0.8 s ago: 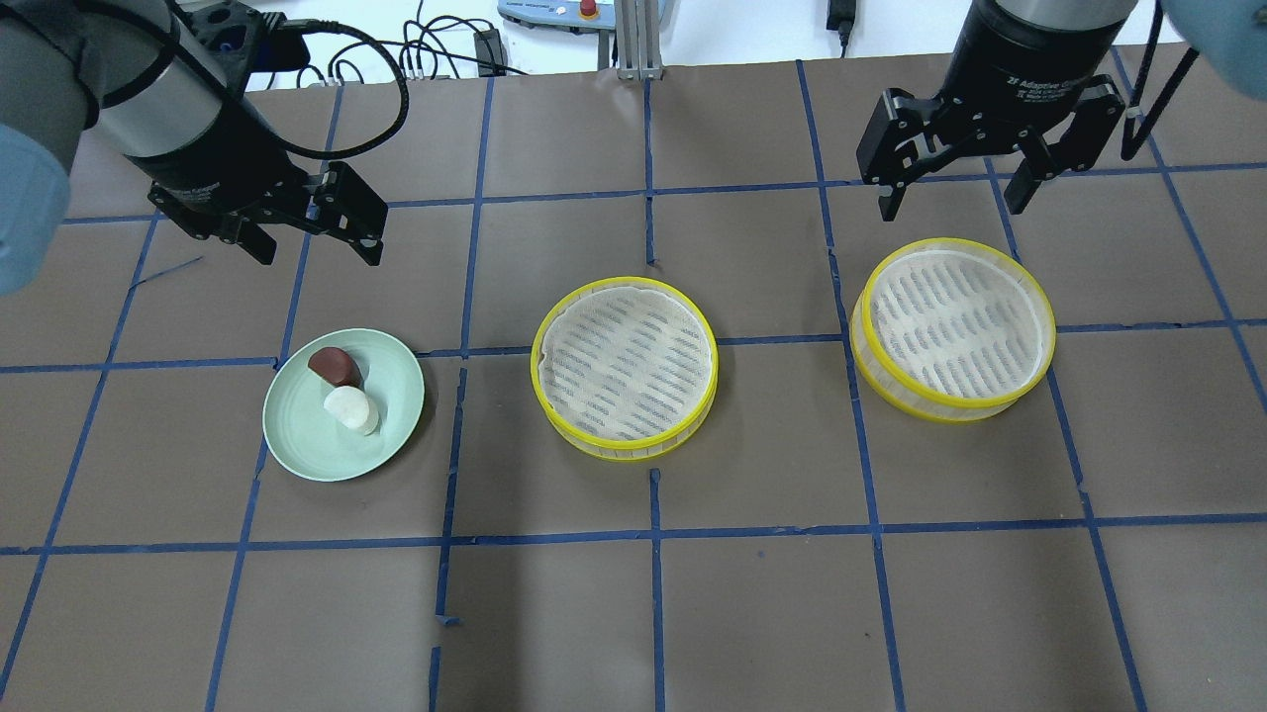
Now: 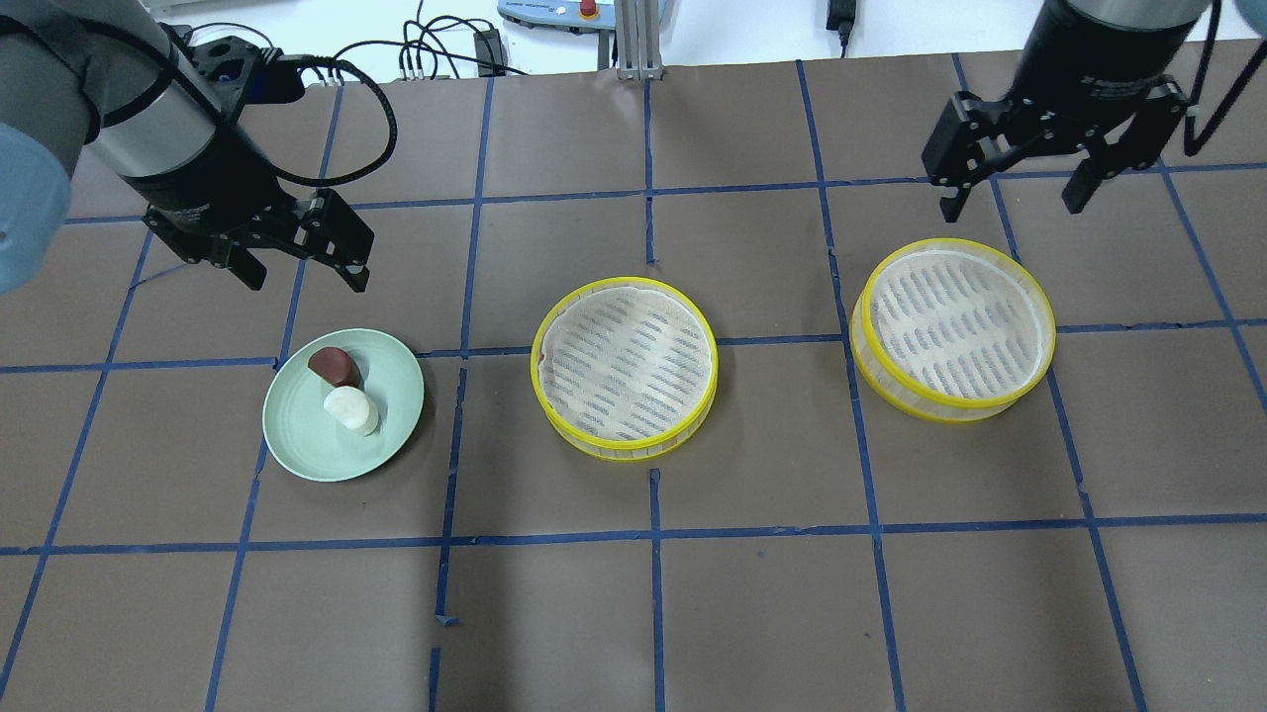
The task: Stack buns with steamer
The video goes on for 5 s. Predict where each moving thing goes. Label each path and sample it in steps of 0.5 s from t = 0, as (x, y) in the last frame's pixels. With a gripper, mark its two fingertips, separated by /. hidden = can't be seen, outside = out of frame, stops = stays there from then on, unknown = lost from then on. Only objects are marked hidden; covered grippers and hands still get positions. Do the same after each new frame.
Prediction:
white bun: (350, 409) (350, 409) (351, 409) (352, 408) (352, 407) (410, 394) (542, 371) (638, 352) (645, 350) hidden hidden
yellow-rimmed steamer tray: (952, 328) (952, 328) (955, 331) (959, 334) (964, 338) (960, 314) (933, 293) (865, 287) (823, 282) (728, 293) (651, 310)
robot's left gripper: (269, 285)/(365, 286) (260, 346)/(343, 350) (284, 386)/(361, 387) (314, 408)/(385, 406) (340, 406)/(362, 405) (361, 386)/(366, 385) (548, 375)/(552, 374) (630, 360)/(651, 354) (491, 318)/(560, 316) (330, 340)/(402, 349) (314, 361)/(383, 368)
robot's right gripper: (945, 216)/(1058, 208) (1033, 286)/(1123, 281) (1039, 316)/(1111, 309) (1035, 332)/(1065, 330) (1053, 322)/(1060, 321) (1058, 295)/(1064, 295) (1030, 287)/(1036, 288) (955, 273)/(962, 272) (915, 266)/(922, 265) (806, 274)/(814, 273) (741, 301)/(748, 301)

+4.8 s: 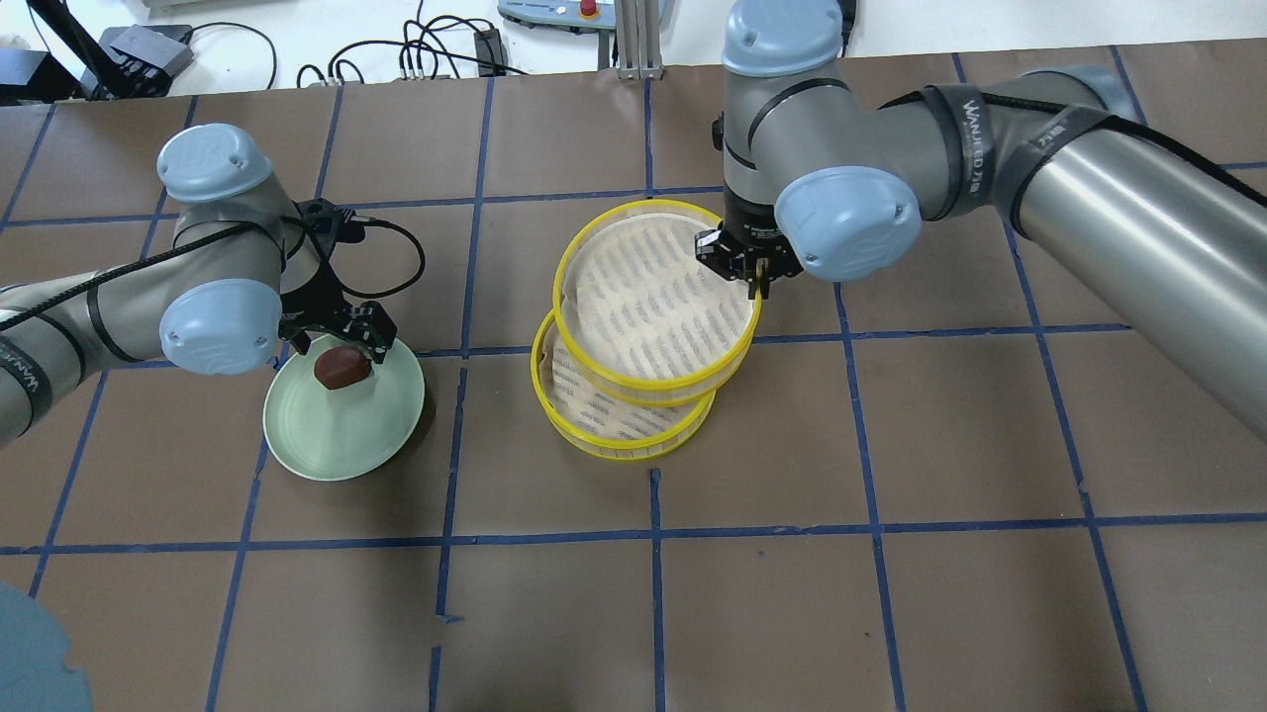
brown bun: (342, 368) (340, 365) (339, 361) (340, 345) (366, 327) (447, 310) (495, 313) (546, 319) (589, 330) (637, 342) (638, 343)
yellow-rimmed steamer tray: (657, 303) (641, 323) (626, 342) stops
robot's left gripper: (313, 355)/(384, 363) (321, 373)/(378, 378) (333, 367)/(345, 368) (316, 352)/(324, 352) (393, 322)/(401, 321) (456, 313)/(464, 312) (483, 312)/(490, 310) (573, 327)/(579, 324) (571, 330)/(617, 315) (400, 294)/(486, 289) (208, 312)/(316, 316)
robot's right gripper: (753, 293)/(760, 292) (730, 313)/(737, 313) (722, 331)/(729, 331) (722, 341)/(729, 340) (719, 337)/(726, 336) (717, 337)/(725, 337) (692, 322)/(757, 319) (771, 251)/(864, 259) (850, 241)/(967, 254) (860, 232)/(978, 235) (860, 232)/(978, 233)

